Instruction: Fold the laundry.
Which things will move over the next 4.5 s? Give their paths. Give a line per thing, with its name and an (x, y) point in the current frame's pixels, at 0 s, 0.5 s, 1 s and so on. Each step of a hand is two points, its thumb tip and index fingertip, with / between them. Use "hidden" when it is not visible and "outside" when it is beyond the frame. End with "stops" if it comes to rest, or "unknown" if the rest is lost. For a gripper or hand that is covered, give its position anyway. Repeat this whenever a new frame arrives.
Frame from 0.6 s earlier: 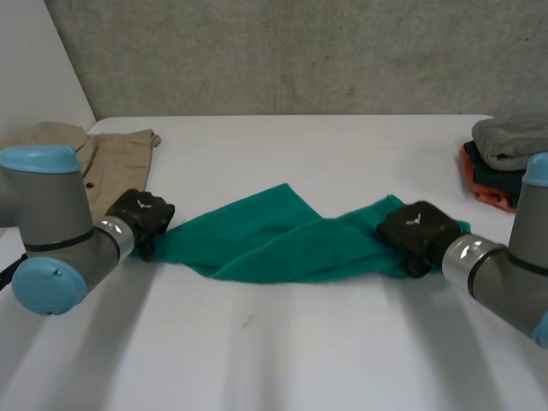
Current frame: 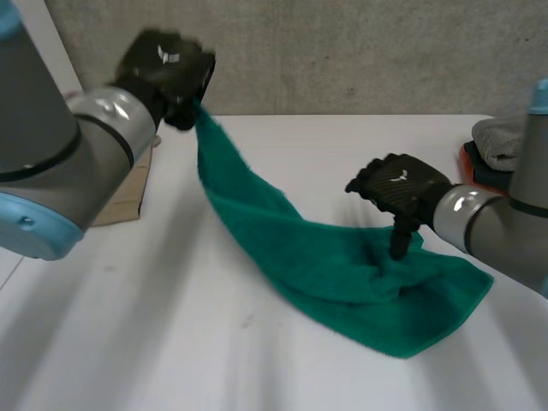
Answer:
green towel: (330, 260) (319, 243) (308, 225) (297, 208) (297, 208) (302, 211) (310, 216) (318, 221) (312, 202) (308, 187)
left robot hand in black glove: (190, 118)/(199, 104) (183, 164)/(194, 138) (175, 210)/(189, 171) (168, 256)/(184, 204) (149, 268)/(175, 215) (145, 244)/(171, 201) (151, 197)/(170, 171) (157, 151)/(169, 141) (158, 186)/(172, 170) (159, 215)/(174, 193)
right robot hand in black glove: (396, 255)/(347, 190) (403, 259)/(364, 201) (409, 262)/(382, 212) (415, 265)/(400, 223) (445, 245)/(434, 223) (460, 226)/(449, 213) (465, 208)/(453, 195) (470, 190)/(456, 177) (466, 215)/(453, 200) (462, 235)/(450, 218)

